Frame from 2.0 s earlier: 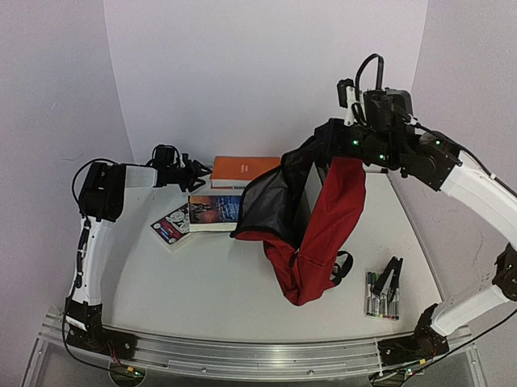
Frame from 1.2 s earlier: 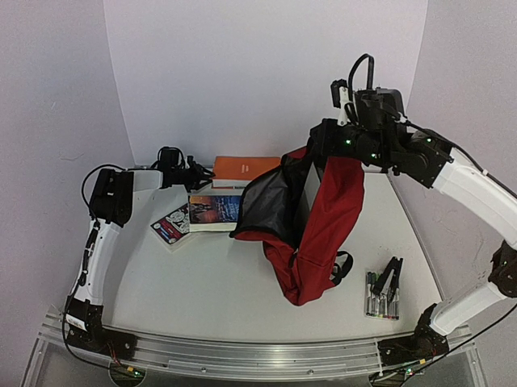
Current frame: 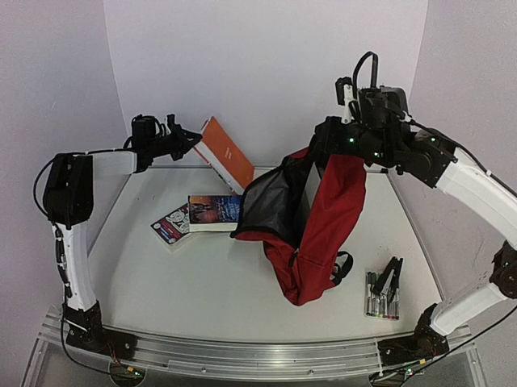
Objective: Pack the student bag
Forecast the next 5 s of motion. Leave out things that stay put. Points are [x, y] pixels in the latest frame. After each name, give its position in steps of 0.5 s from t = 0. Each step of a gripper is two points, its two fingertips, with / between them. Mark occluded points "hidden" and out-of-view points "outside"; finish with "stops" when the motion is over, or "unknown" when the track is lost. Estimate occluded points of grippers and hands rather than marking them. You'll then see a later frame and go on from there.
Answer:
orange hardcover book: [225, 156] [185, 187] [173, 192] [171, 193] [170, 192] [169, 187] [162, 181] [161, 185] [183, 220] [189, 249] [197, 250]
left gripper: [202, 136]/[200, 139] [175, 172]/[173, 175] [159, 197]/[149, 219] [153, 201]/[148, 223] [150, 202]/[147, 221] [150, 197]/[146, 211] [140, 183]/[135, 193] [135, 174]/[128, 180] [157, 194]/[147, 197] [177, 216]/[164, 219] [192, 218]/[176, 220]
right gripper: [315, 129]/[315, 133] [320, 128]/[320, 132] [327, 129]/[327, 133] [328, 129]/[328, 133] [329, 130]/[329, 134] [329, 128]/[329, 133] [330, 128]/[330, 132] [330, 128]/[330, 132] [330, 129]/[330, 134] [329, 132]/[329, 136] [329, 135]/[329, 139]

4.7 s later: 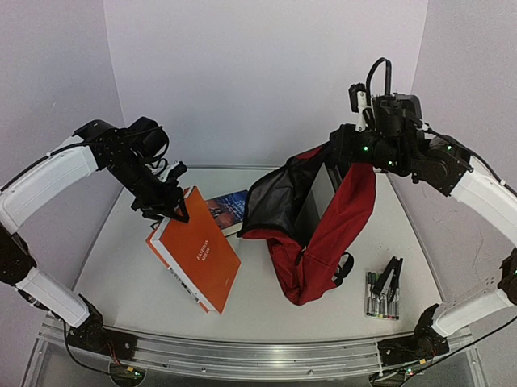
orange hardcover book: [195, 250] [199, 250] [206, 211] [221, 177] [236, 139] [236, 138] [241, 163] [251, 173] [253, 182] [261, 184] [269, 186]
left gripper: [188, 219]/[173, 221] [195, 217]/[179, 219] [192, 180]/[177, 183] [197, 148]/[184, 152] [204, 112]/[193, 115] [200, 114]/[190, 118] [204, 139]/[194, 143] [217, 148]/[205, 152] [219, 155]/[208, 159] [231, 151]/[217, 160] [257, 146]/[236, 163]

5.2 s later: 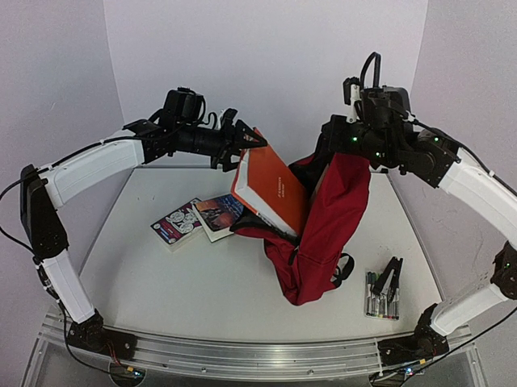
orange hardcover book: [272, 187] [289, 193] [294, 196] [298, 199] [303, 202] [306, 203] stops
left gripper: [267, 143]/[243, 164] [295, 147]/[282, 167] [296, 152]/[285, 169] [297, 157]/[288, 171] [297, 162]/[291, 174] [297, 167]/[288, 182] [242, 155]/[225, 172] [212, 201]/[196, 221] [217, 209]/[203, 230] [221, 211]/[208, 233] [218, 221]/[207, 229]
right gripper: [322, 127]/[322, 131] [320, 123]/[320, 127] [316, 124]/[316, 129] [312, 126]/[312, 130] [308, 127]/[308, 131] [311, 126]/[311, 130] [317, 123]/[317, 127] [317, 124]/[317, 128] stops

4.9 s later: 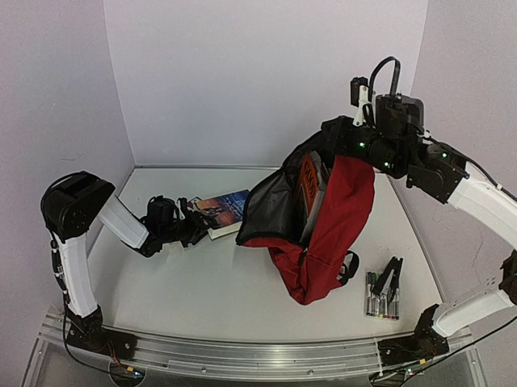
blue Jane Eyre book: [229, 213] [225, 200] [221, 187] [272, 160] [269, 191] [274, 188] [295, 187] [309, 211] [312, 217] stops
red backpack: [309, 218] [310, 218] [311, 218] [309, 218] [310, 218] [310, 219] [318, 219] [321, 221] stops
left gripper: [219, 223]/[208, 231] [209, 202]/[200, 211] [200, 181]/[191, 190] [239, 146]/[229, 154] [246, 172]/[236, 179] [257, 168]/[246, 174] [288, 170]/[278, 176] [311, 173]/[300, 182] [296, 187]/[283, 199] [269, 205]/[254, 219] [267, 214]/[256, 231]
right gripper: [322, 125]/[322, 129] [322, 125]/[322, 129] [322, 125]/[322, 129] [321, 123]/[321, 127] [321, 124]/[321, 128] [322, 124]/[322, 128] [318, 128]/[318, 132] [321, 128]/[321, 132] [330, 128]/[330, 132] [340, 129]/[340, 133] [345, 127]/[345, 131]

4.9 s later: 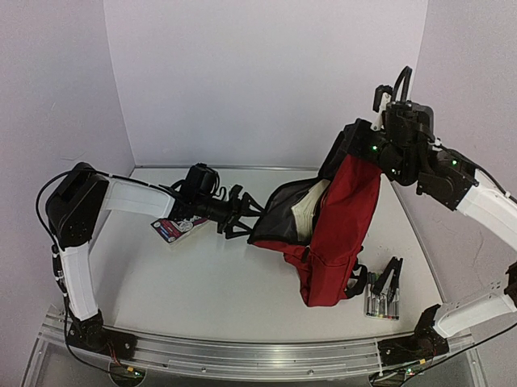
orange hardcover book: hidden hidden hidden hidden [284, 210] [281, 208] [276, 204] [271, 200] [266, 198] [266, 201] [270, 203]
blue Jane Eyre book: [311, 214] [312, 214] [280, 226] [271, 225] [269, 221] [266, 217] [262, 213] [258, 210] [256, 206] stops
red backpack: [325, 223] [326, 223] [302, 211] [292, 210] [287, 211] [282, 210] [277, 207] [272, 203] [269, 200] [268, 204] [272, 208]
left gripper: [266, 212]/[254, 231] [278, 224]/[275, 229] [269, 147]/[268, 151] [242, 153]/[239, 158] [210, 181]/[205, 187] [194, 195]/[188, 202] [192, 197]/[185, 204] [191, 198]/[183, 207] [192, 200]/[184, 210] [193, 206]/[185, 214] [195, 210]/[185, 215]
right gripper: [345, 127]/[345, 131] [345, 127]/[345, 131] [338, 127]/[338, 131] [333, 125]/[333, 129] [329, 123]/[329, 127] [322, 117]/[322, 122] [313, 108]/[313, 112] [304, 99]/[304, 103] [290, 94]/[291, 98] [269, 124]/[270, 128] [252, 161]/[255, 167]

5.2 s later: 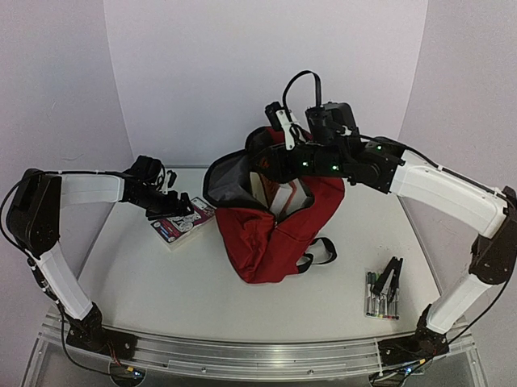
purple paperback book: [185, 223] [185, 223] [185, 223] [191, 225] [214, 237] [220, 240] [220, 240] [220, 240] [223, 240] [227, 239] [230, 239]
red backpack: [273, 206] [310, 221] [313, 222] [313, 222] [313, 222] [313, 222] [313, 222] [313, 221] [313, 221] [316, 218] [320, 214]
left gripper: [195, 210]/[185, 215] [193, 210]/[183, 215] [186, 202]/[175, 205] [192, 212]/[182, 216] [209, 245]/[196, 248] [207, 252]/[189, 259] [204, 245]/[188, 255] [211, 242]/[197, 253] [214, 240]/[202, 252] [212, 242]/[200, 252] [209, 244]/[196, 253]
right gripper: [251, 160]/[255, 167] [261, 150]/[263, 155] [244, 173]/[246, 177] [240, 205]/[241, 210] [242, 233]/[243, 237] [244, 249]/[245, 252] [237, 249]/[240, 254] [223, 245]/[233, 254] [215, 246]/[229, 254] [224, 243]/[235, 251] [237, 239]/[244, 247]

